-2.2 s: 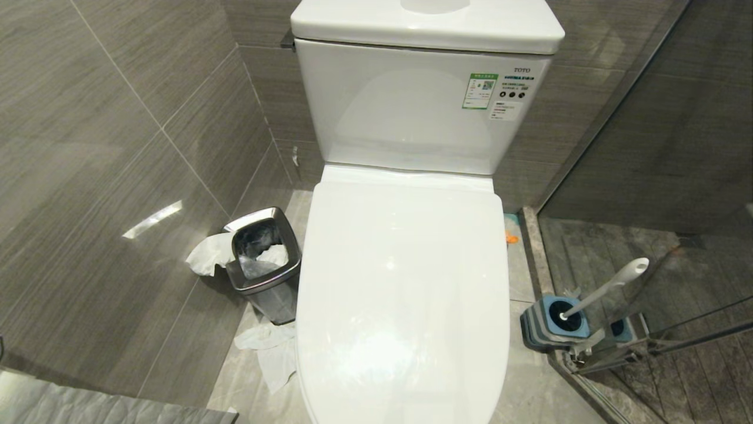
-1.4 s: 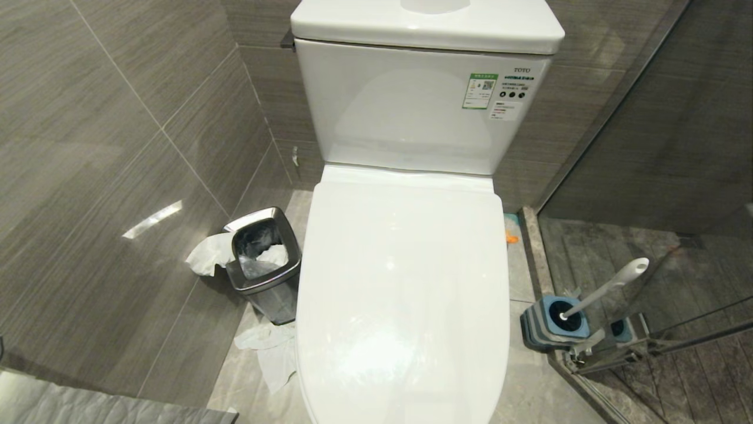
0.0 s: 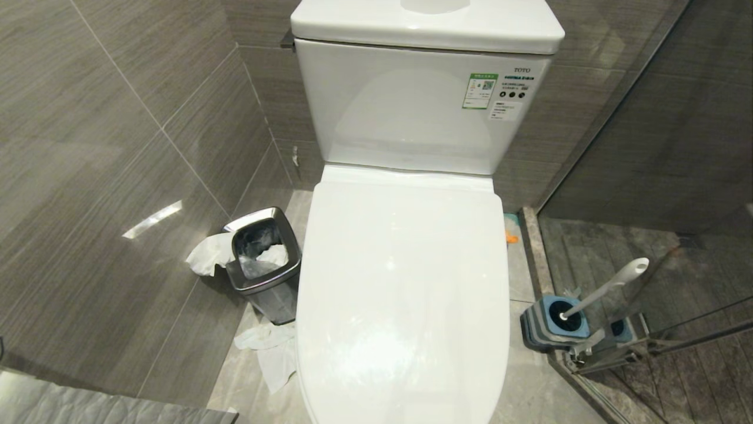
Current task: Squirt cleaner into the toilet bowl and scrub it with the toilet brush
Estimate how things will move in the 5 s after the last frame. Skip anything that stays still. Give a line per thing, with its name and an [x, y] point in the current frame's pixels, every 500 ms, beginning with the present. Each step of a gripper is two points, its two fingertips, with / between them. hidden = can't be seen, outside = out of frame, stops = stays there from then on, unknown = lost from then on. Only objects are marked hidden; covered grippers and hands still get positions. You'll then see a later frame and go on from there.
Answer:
robot's left gripper: outside outside outside [200, 191]/[201, 191] [298, 209]/[299, 209] [304, 206]/[305, 205] [273, 263]/[273, 263] [276, 307]/[276, 307] [268, 315]/[268, 315] [265, 323]/[265, 322] [264, 322]/[264, 322]

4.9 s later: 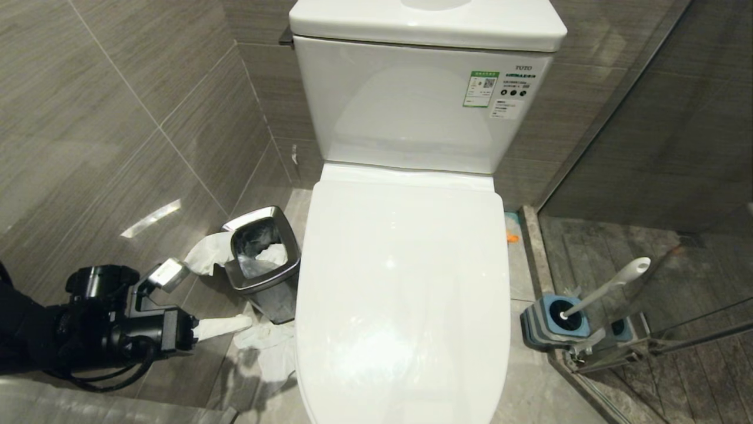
robot's left gripper: [265, 323]/[265, 322] [256, 316]/[256, 316] [250, 321]/[249, 320] [251, 345]/[245, 343] [264, 350]/[257, 355] [273, 338]/[272, 345] [277, 343]/[276, 347] [273, 343]/[271, 347] [271, 341]/[265, 346] [264, 328]/[248, 330] [263, 326]/[247, 329]

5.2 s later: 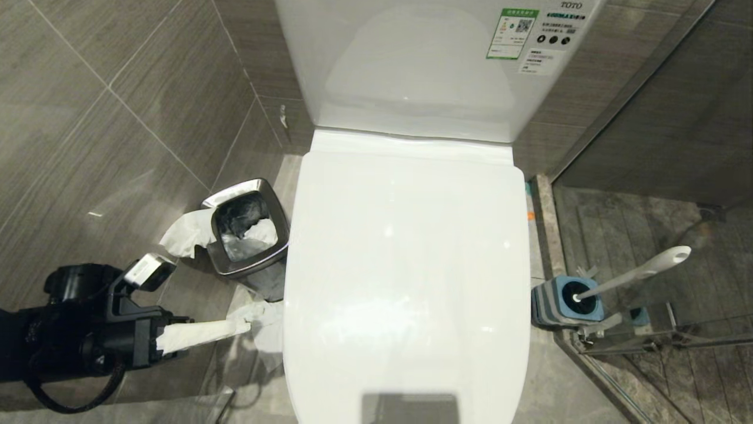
robot's left gripper: [263, 325]/[247, 329] [261, 323]/[243, 326] [251, 329]/[226, 338] [265, 354]/[250, 378] [275, 378]/[261, 411] [286, 374]/[262, 402] [292, 378]/[277, 408] [299, 387]/outside [302, 380]/[296, 420] [310, 380]/outside [310, 389]/outside

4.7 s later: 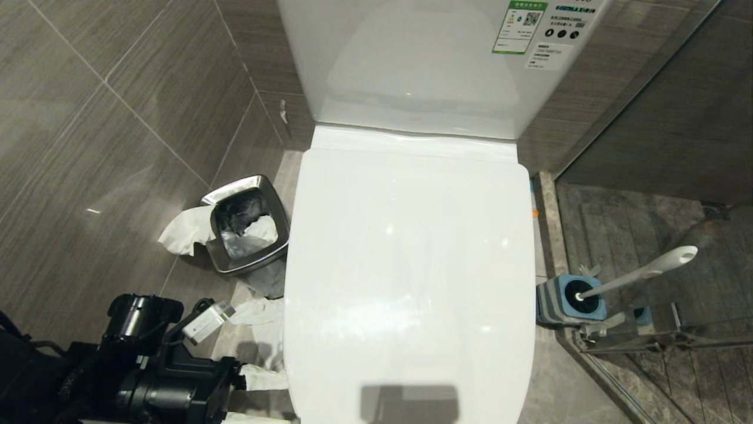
white toilet lid: [407, 290] [409, 290] [411, 290] [414, 290] [421, 286] [442, 269] [462, 252] [473, 67] [456, 53] [439, 50] [438, 52]
white toilet seat: hidden hidden hidden hidden hidden hidden [466, 316] [470, 129] [452, 75] [437, 78] [436, 79]
robot's left gripper: [311, 384]/outside [311, 390]/outside [310, 390]/outside [307, 370]/outside [298, 348]/[255, 416] [282, 313]/[209, 398] [275, 237]/[190, 314] [271, 145]/[190, 188] [290, 42]/[273, 46] outside [347, 17]/[387, 30]

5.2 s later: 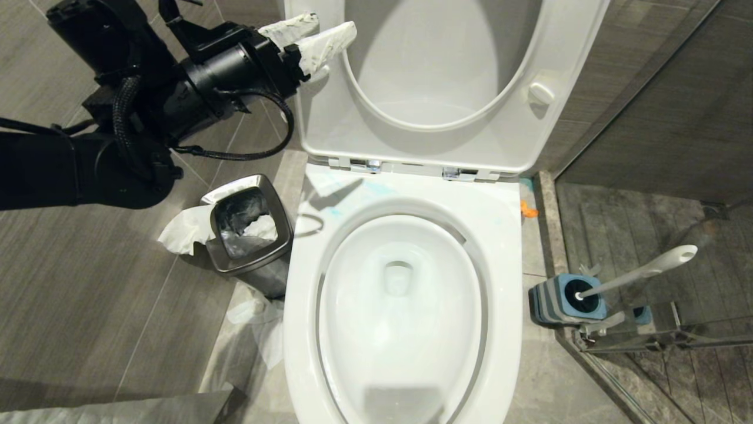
robot's left gripper: [349, 24]/[390, 36] outside outside outside outside [147, 7]/[219, 21] [130, 13]/[207, 28] outside outside outside outside

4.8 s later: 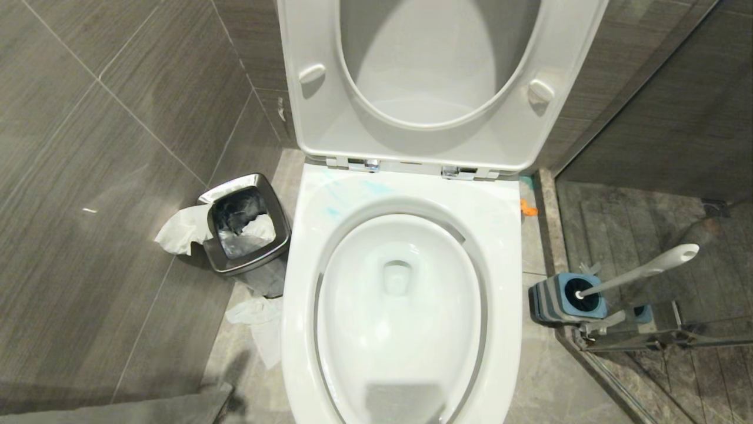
white toilet lid: [435, 53] [435, 53] [435, 53] [435, 53] [435, 53] [435, 53] [435, 53] [437, 51] [440, 48] [451, 35] [461, 24]
white toilet seat: [433, 80] [433, 80] [433, 80] [433, 80] [433, 80] [433, 80] [433, 80] [434, 78] [436, 75] [444, 64] [452, 55]

